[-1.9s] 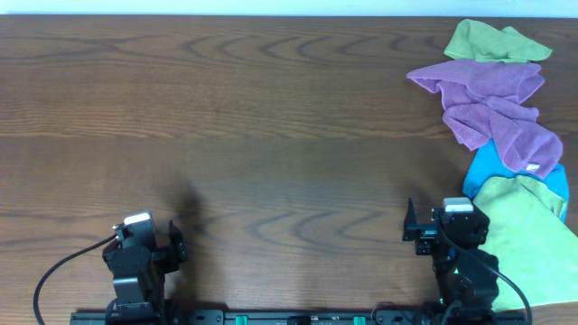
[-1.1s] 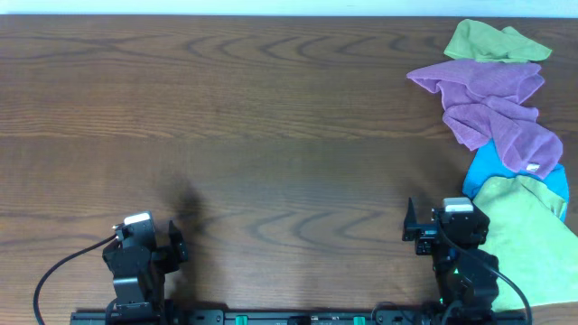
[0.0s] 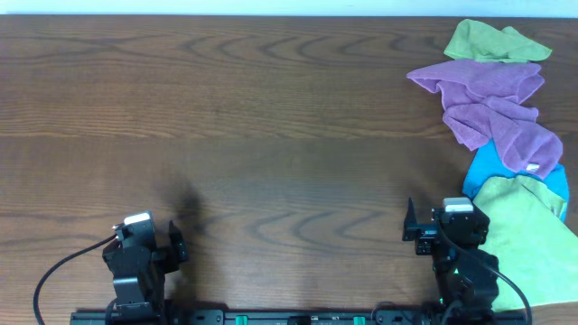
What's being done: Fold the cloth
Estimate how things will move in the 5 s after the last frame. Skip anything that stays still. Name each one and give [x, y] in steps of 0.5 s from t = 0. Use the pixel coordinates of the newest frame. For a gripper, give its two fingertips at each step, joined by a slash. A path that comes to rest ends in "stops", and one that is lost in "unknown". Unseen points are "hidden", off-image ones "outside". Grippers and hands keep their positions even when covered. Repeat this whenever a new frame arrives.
light green cloth: [518, 243] [518, 243] [518, 243] [518, 243] [518, 243] [505, 241] [438, 221] [371, 201] [331, 190] [331, 190] [347, 185]
robot's right gripper: [411, 199]/[462, 197] [424, 174]/[476, 177] [483, 146]/[529, 174] [495, 180]/[532, 214] [505, 190]/[534, 225] [508, 198]/[508, 198] [463, 94]/[463, 94] [392, 80]/[415, 84] [365, 112]/[381, 112] [371, 154]/[371, 154] [394, 156]/[394, 156]

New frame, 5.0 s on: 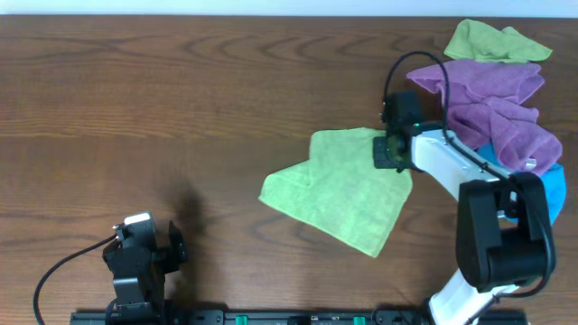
light green cloth: [347, 185] [341, 175] [343, 179] [343, 179] [343, 179] [343, 179] [346, 178] [351, 177] stops
robot's left gripper: [125, 235]/[171, 224] [125, 235]/[171, 224] [125, 235]/[171, 224] [125, 235]/[171, 224] [125, 235]/[171, 225] [125, 235]/[171, 225] [125, 235]/[171, 225] [137, 230]/[182, 224] [196, 193]/[234, 216] [197, 190]/[230, 207] [200, 142]/[232, 150]
robot's right gripper: [394, 156]/[394, 156] [391, 105]/[417, 106] [406, 143]/[432, 146] [351, 148]/[369, 143] [354, 138]/[367, 134] [355, 139]/[362, 137] [361, 128]/[361, 128] [400, 141]/[426, 141] [422, 102]/[472, 117] [410, 107]/[463, 120] [413, 109]/[467, 116]

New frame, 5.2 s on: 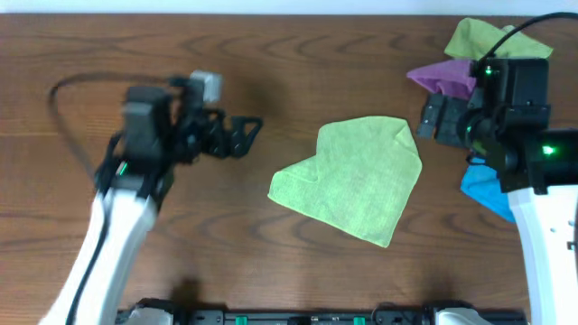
light green cloth: [355, 176] [355, 176] [355, 176] [355, 176] [355, 176] [314, 157] [305, 151] stops
robot's left gripper: [228, 110]/[264, 119] [302, 107]/[316, 113] [330, 132]/[331, 132] [325, 132]/[325, 133] [320, 134]/[321, 135] [257, 107]/[257, 107] [218, 108]/[219, 108] [245, 180]/[246, 180] [265, 202]/[266, 202] stops
robot's right gripper: [424, 111]/[478, 124] [437, 133]/[482, 146] [439, 138]/[479, 150] [439, 143]/[479, 154] [439, 143]/[479, 155] [440, 145]/[477, 155] [379, 86]/[398, 83] [319, 106]/[339, 93] [328, 106]/[345, 94] [327, 113]/[342, 102] [337, 101]/[338, 100]

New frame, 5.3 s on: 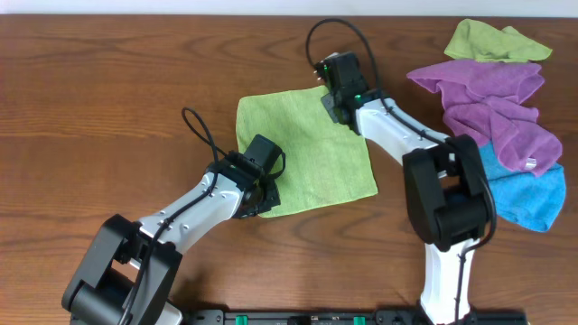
light green cloth: [305, 151] [305, 151] [305, 151] [305, 151] [305, 151] [305, 151] [305, 151] [305, 151] [301, 146] [288, 125] [285, 116]
robot's left gripper: [263, 203]/[264, 203] [259, 200]/[263, 198] [237, 184]/[259, 171] [249, 201]/[270, 189] [255, 211]/[271, 204] [260, 212]/[260, 212] [260, 211]/[261, 211] [260, 211]/[261, 211] [247, 196]/[247, 195] [227, 144]/[227, 143] [225, 92]/[225, 92]
robot's right gripper: [348, 93]/[351, 91] [363, 98]/[391, 91] [380, 125]/[407, 126] [362, 164]/[383, 169] [358, 169]/[375, 175] [362, 178]/[377, 184] [371, 185]/[378, 188] [369, 192]/[378, 195] [365, 177]/[365, 177] [347, 118]/[347, 118] [345, 99]/[345, 99]

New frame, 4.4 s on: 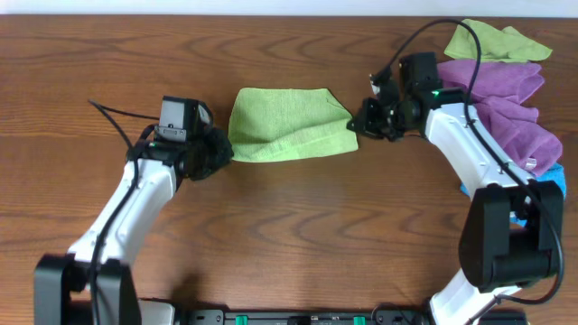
light green cloth: [289, 126] [284, 118] [288, 109] stops
robot's left gripper: [230, 152]/[231, 152] [223, 104]/[223, 104] [233, 80]/[233, 80] [232, 107]/[233, 106] [225, 64]/[226, 63] [225, 91]/[226, 91] [206, 105]/[229, 93] [241, 75]/[241, 75] [239, 99]/[240, 99] stops
robot's right gripper: [349, 125]/[349, 125] [344, 110]/[344, 110] [348, 92]/[348, 92] [348, 116]/[348, 116] [346, 85]/[346, 85] [347, 104]/[347, 104] [336, 97]/[363, 114] [342, 85]/[342, 85] [338, 96]/[352, 101] [358, 89]/[378, 106] [337, 103]/[354, 119]

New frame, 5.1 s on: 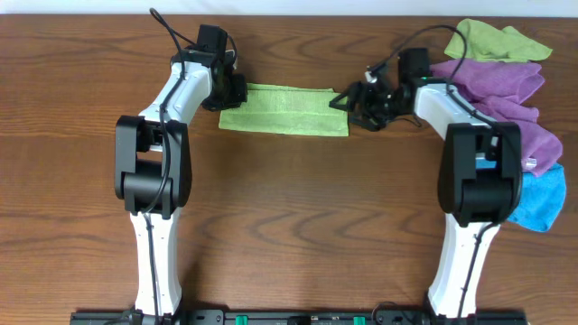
light green cloth: [284, 110] [286, 113] [346, 109] [333, 111] [322, 112] [322, 112] [322, 112] [322, 112] [322, 112] [314, 115] [307, 108]
robot's left gripper: [239, 103]/[239, 103] [233, 105]/[233, 105] [159, 72]/[159, 72] [164, 75]/[165, 75] [165, 76]/[166, 76] [161, 74]/[168, 72] [221, 102]/[253, 92] [263, 117]/[290, 104] [280, 123]/[307, 110] [287, 128]/[310, 113] [295, 126]/[296, 126]
robot's right gripper: [330, 104]/[346, 118] [339, 114]/[339, 114] [389, 91]/[389, 91] [334, 105]/[334, 105] [317, 112]/[317, 112] [288, 121]/[321, 117] [389, 61]/[389, 61] [373, 101]/[373, 101] [357, 107]/[357, 107] [340, 113]/[340, 113] [340, 119]/[340, 119]

